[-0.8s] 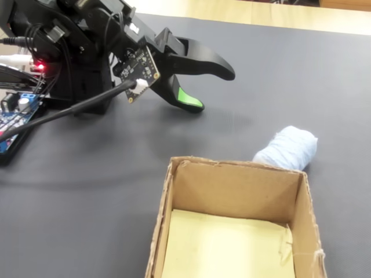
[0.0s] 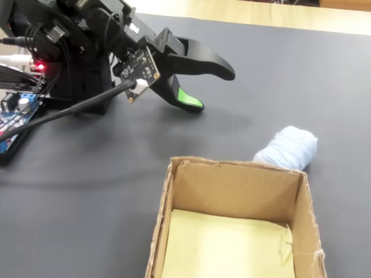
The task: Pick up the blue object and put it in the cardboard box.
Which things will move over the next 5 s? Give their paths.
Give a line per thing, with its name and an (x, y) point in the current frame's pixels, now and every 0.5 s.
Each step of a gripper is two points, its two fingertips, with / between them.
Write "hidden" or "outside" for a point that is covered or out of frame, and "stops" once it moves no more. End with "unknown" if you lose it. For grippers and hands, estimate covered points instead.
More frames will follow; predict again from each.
light blue yarn spool: (286, 152) (286, 152) (286, 152) (286, 152) (286, 152) (286, 152) (287, 155) (292, 159) (288, 156) (267, 196) (245, 236)
gripper: (222, 92)/(199, 109) (222, 92)/(199, 109) (222, 92)/(198, 109) (228, 89)/(205, 104) (257, 73)/(229, 85) (277, 98)/(245, 101) (290, 142)/(257, 135) (296, 158)/(267, 150) (300, 151)/(282, 151) (332, 78)/(316, 89) (267, 173)/(257, 176)

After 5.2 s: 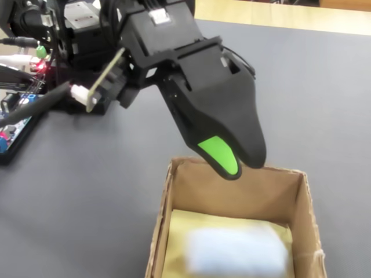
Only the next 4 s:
light blue yarn spool: (237, 252) (250, 270) stops
gripper: (265, 175)/(246, 177) (292, 109)/(266, 126) (285, 46)/(261, 75) (230, 95)/(209, 111) (220, 105)/(197, 117) stops

